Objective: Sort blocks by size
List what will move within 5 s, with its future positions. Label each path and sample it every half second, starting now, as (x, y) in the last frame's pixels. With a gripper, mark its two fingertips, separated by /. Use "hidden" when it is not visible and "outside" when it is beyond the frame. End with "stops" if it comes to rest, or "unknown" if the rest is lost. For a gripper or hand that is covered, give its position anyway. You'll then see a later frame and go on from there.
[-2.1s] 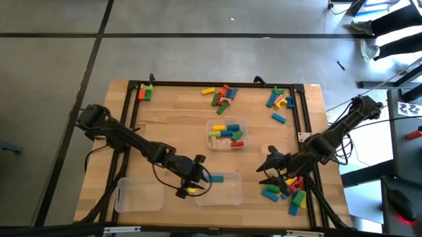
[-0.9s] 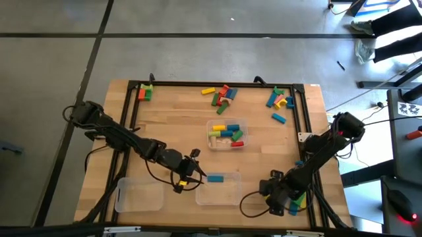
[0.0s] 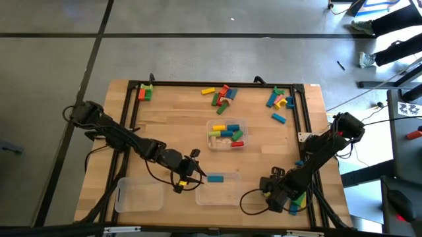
blue rectangular block: hidden hidden hidden hidden (253, 192) (243, 187) (234, 184) (231, 185) (230, 187) stops
robot's right gripper: (268, 197)/(270, 187) (267, 198)/(268, 188) (267, 193)/(267, 189) (264, 197)/(264, 192) (256, 197)/(256, 191) (241, 190)/(241, 184) (231, 186)/(230, 180) (229, 185)/(228, 180) (230, 184)/(229, 177) (230, 186)/(229, 175) (239, 172)/(239, 161)

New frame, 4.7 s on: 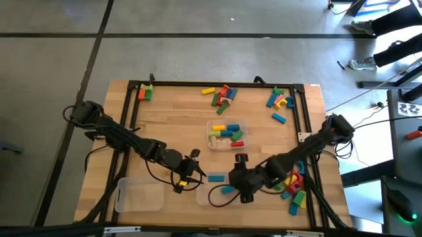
blue rectangular block: (279, 118) (279, 118) (279, 118) (279, 118) (279, 118) (279, 118) (279, 118) (279, 119) (278, 120) (275, 124) (272, 128)
robot's right gripper: (231, 184)/(230, 173) (245, 160)/(247, 149) (258, 133)/(262, 124) (265, 115)/(270, 106) (276, 113)/(282, 106) (275, 116)/(281, 109) (273, 118)/(279, 111) (273, 121)/(279, 115) (274, 121)/(277, 119) (270, 124)/(272, 122) (265, 132)/(267, 129)

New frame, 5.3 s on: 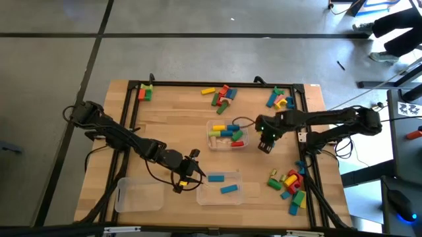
blue rectangular block: hidden hidden (248, 161) (242, 165) (237, 170) (233, 175) (229, 183) (225, 183) stops
robot's right gripper: (263, 142)/(265, 139) (253, 158)/(254, 154) (242, 167)/(242, 163) (235, 176)/(234, 171) (231, 179)/(230, 175) (231, 178)/(230, 173) (231, 179)/(230, 172) (235, 181)/(233, 175) (247, 183)/(246, 176) (264, 186)/(265, 180) (272, 191)/(272, 184)

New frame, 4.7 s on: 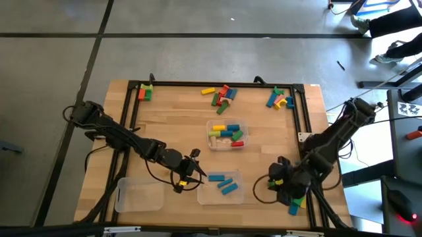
dark green cylinder block: (274, 184) (274, 184) hidden hidden hidden hidden hidden hidden hidden hidden (226, 144)
robot's right gripper: (268, 189)/(269, 182) (268, 191)/(269, 184) (273, 195)/(277, 184) (275, 193)/(277, 183) (273, 190)/(275, 183) (272, 189)/(274, 183) (267, 185)/(268, 178) (253, 168)/(254, 162) (240, 153)/(241, 147) (226, 142)/(227, 135) (228, 141)/(228, 135)

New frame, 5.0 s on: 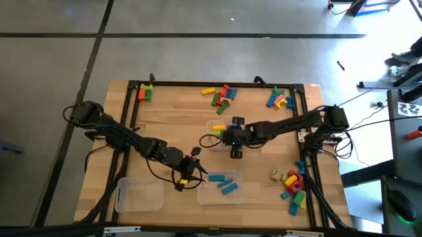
robot's right gripper: (228, 141)/(228, 135) (228, 149)/(229, 139) (241, 166)/(241, 155) (258, 175)/(259, 164) (271, 172)/(275, 162) (283, 174)/(288, 165) (282, 180)/(288, 172) (282, 182)/(288, 170) (281, 179)/(286, 169) (283, 177)/(285, 172) (285, 184)/(287, 178)

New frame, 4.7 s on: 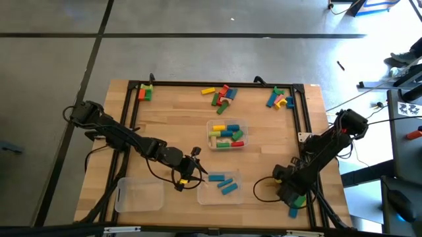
light green arch block: hidden hidden hidden hidden (256, 179) (247, 171) (229, 163) (223, 162) (218, 159) (210, 158) (200, 158)
robot's left gripper: (207, 175)/(204, 181) (207, 175)/(204, 181) (207, 175)/(204, 181) (207, 175)/(204, 181) (207, 175)/(204, 181) (207, 175)/(204, 181) (210, 174)/(207, 180) (217, 157)/(214, 167) (217, 156)/(215, 166) (217, 157)/(216, 163) (209, 156)/(208, 162)
robot's right gripper: (286, 181)/(289, 175) (287, 185)/(289, 180) (279, 188)/(282, 183) (273, 187)/(275, 183) (265, 188)/(266, 183) (248, 176)/(249, 170) (233, 168)/(233, 161) (225, 167)/(225, 161) (219, 162)/(220, 155) (217, 162)/(218, 154) (230, 171)/(230, 160)

